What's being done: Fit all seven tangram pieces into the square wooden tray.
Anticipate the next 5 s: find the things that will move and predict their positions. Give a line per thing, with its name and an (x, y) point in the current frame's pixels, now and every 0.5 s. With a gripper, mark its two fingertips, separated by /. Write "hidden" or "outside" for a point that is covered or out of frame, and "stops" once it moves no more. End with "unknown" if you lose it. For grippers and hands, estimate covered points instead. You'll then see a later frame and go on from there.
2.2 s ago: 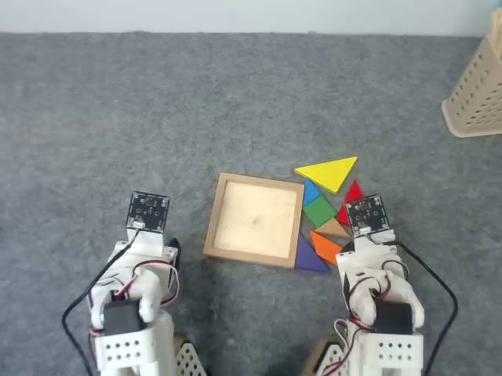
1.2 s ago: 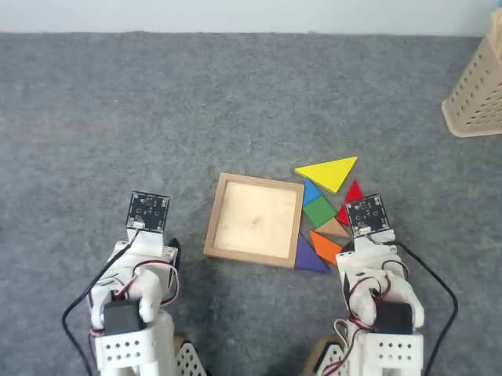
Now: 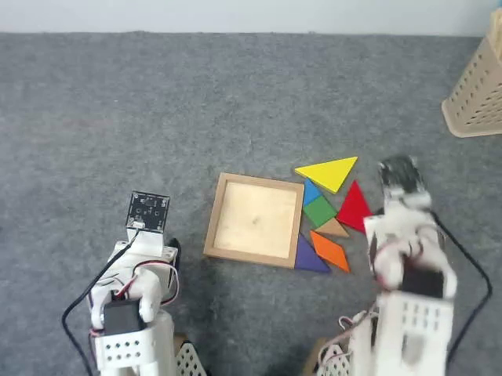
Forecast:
red large triangle: (357, 211) (357, 211) (357, 211) (357, 211) (359, 210) (367, 208) (374, 208) (375, 209) (372, 204) (369, 197) hidden
right gripper: (384, 219)/(391, 218) (343, 192)/(353, 187) (342, 197)/(355, 191) (341, 203)/(357, 194) (343, 207)/(361, 197) (353, 205)/(372, 198) (360, 203)/(381, 198) (358, 208)/(380, 201) (357, 205)/(377, 198) (357, 194)/(374, 190) (267, 210)/(278, 197)

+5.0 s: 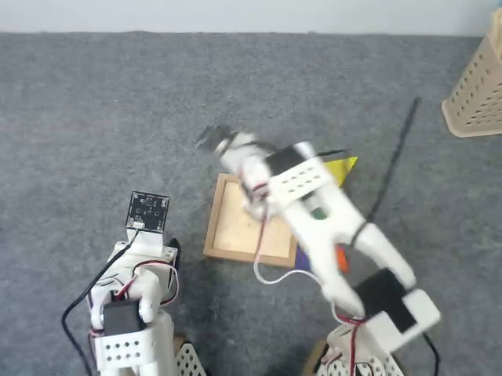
yellow large triangle: (329, 172) (329, 172) (329, 172) (329, 172) (329, 172) (329, 172) (329, 172) (329, 172) (342, 175) (364, 193) (368, 197)
right gripper: (267, 210)/(278, 197) (257, 220)/(264, 200) (257, 213)/(267, 194) (261, 208)/(276, 191) (268, 207)/(283, 192) (290, 190)/(305, 175) (320, 176)/(339, 160) (328, 184)/(337, 160) (338, 185)/(348, 161) (348, 185)/(366, 170) (352, 196)/(371, 180)

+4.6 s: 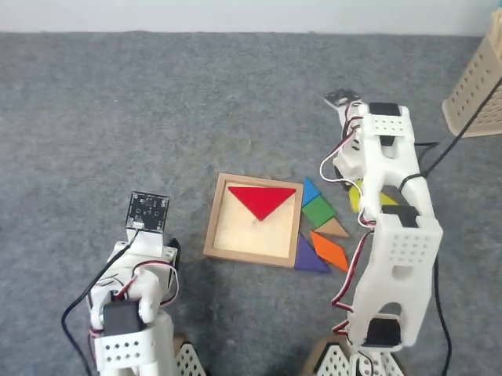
yellow large triangle: (369, 197) (368, 197) (367, 196) (368, 195) (367, 191) (327, 197) (262, 210) (248, 217) (250, 221) stops
right gripper: (350, 186)/(369, 172) (353, 198)/(372, 181) (356, 208)/(374, 189) (359, 205)/(372, 191) (360, 193)/(370, 186) (321, 194)/(330, 189) (255, 207)/(265, 202) (243, 205)/(257, 198) (264, 198)/(280, 191) (294, 205)/(308, 200) (291, 221)/(301, 217)

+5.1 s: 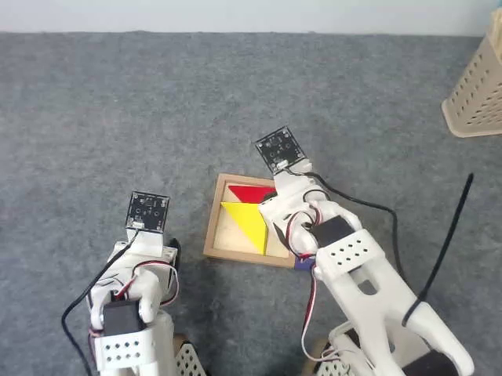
yellow large triangle: (250, 221) (250, 221) (246, 221) (241, 221) (241, 221) (252, 219) (256, 219) (249, 217) (233, 214) stops
right gripper: (289, 224)/(297, 219) (289, 226)/(296, 222) (281, 232)/(288, 227) (273, 237)/(280, 233) (283, 230)/(290, 225) (292, 214)/(299, 210) (292, 204)/(299, 201) (272, 230)/(279, 225) (253, 233)/(260, 228) (274, 215)/(281, 209) (291, 236)/(298, 231)

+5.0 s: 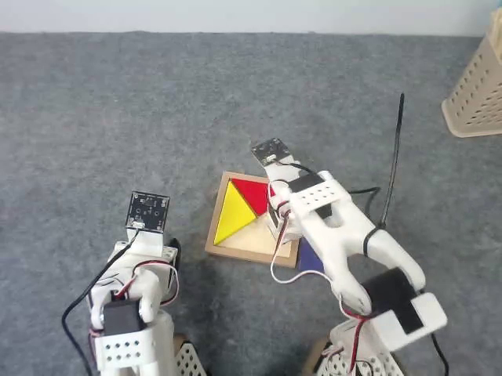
red large triangle: (260, 193) (246, 197) stops
yellow large triangle: (233, 214) (224, 225) stops
orange parallelogram: hidden (331, 251) (331, 251) (331, 251) (333, 251) (333, 251) (333, 251) (337, 242) (341, 233) (328, 223) (290, 211)
square wooden tray: (256, 219) (249, 223) stops
right gripper: (291, 236)/(298, 231) (292, 226)/(299, 222) (287, 222)/(294, 217) (304, 233)/(311, 228) (328, 251)/(339, 239) (327, 255)/(340, 240) (329, 257)/(342, 244) (332, 245)/(345, 234) (335, 234)/(349, 225) (321, 224)/(335, 215) (282, 214)/(297, 206)

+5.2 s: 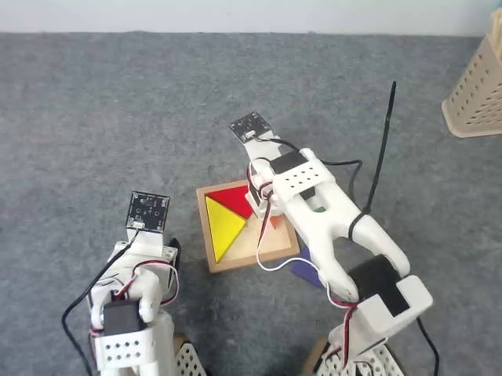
right gripper: (267, 211)/(282, 202) (266, 207)/(283, 198) (272, 204)/(288, 194) (269, 206)/(283, 198) (273, 205)/(285, 198) (276, 205)/(286, 199) (273, 209)/(282, 203) (271, 211)/(279, 206) (276, 210)/(283, 205) (280, 208)/(287, 204) (282, 208)/(289, 203)

